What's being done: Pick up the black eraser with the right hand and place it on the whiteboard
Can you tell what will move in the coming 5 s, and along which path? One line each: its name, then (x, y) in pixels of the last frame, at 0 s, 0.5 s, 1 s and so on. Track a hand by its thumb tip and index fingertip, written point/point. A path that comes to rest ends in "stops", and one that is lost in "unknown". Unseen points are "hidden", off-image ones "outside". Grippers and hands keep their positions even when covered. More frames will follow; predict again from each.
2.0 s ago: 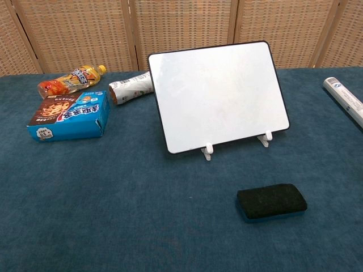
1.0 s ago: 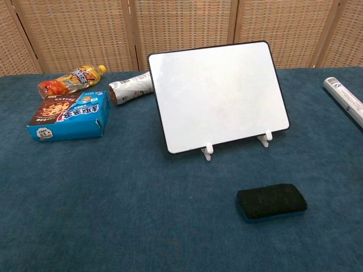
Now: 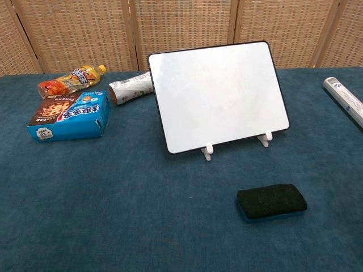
right robot hand: outside (347, 200)/(304, 141) (305, 211)/(269, 155) (292, 206)/(260, 153) (289, 211)/(261, 164) (285, 216)/(258, 171) (282, 217)/(257, 174) (281, 220)/(258, 179) (279, 221)/(258, 183) (279, 220)/(265, 188) (281, 216)/(269, 186)

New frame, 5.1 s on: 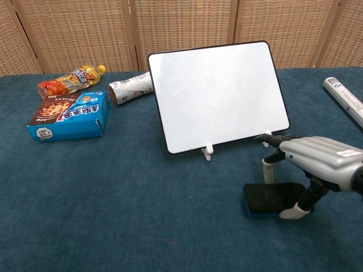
black eraser: (278, 199) (286, 158) (283, 114) (264, 86) (257, 80) (249, 80) (239, 85) (234, 90) (228, 94) (224, 96) (222, 99)
right robot hand: (281, 215)/(270, 185) (286, 174)/(280, 144) (282, 131)/(281, 100) (261, 101)/(267, 72) (253, 95)/(260, 67) (244, 94)/(252, 68) (234, 99)/(241, 74) (230, 103)/(237, 79) (224, 106)/(231, 83) (220, 109)/(226, 85) (217, 111)/(223, 87)

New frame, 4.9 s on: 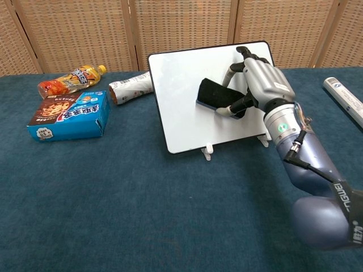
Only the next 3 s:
right robot hand: (217, 110)/(223, 87) (215, 113)/(221, 89) (215, 113)/(221, 72) (228, 109)/(239, 45) (254, 99)/(265, 28) outside outside

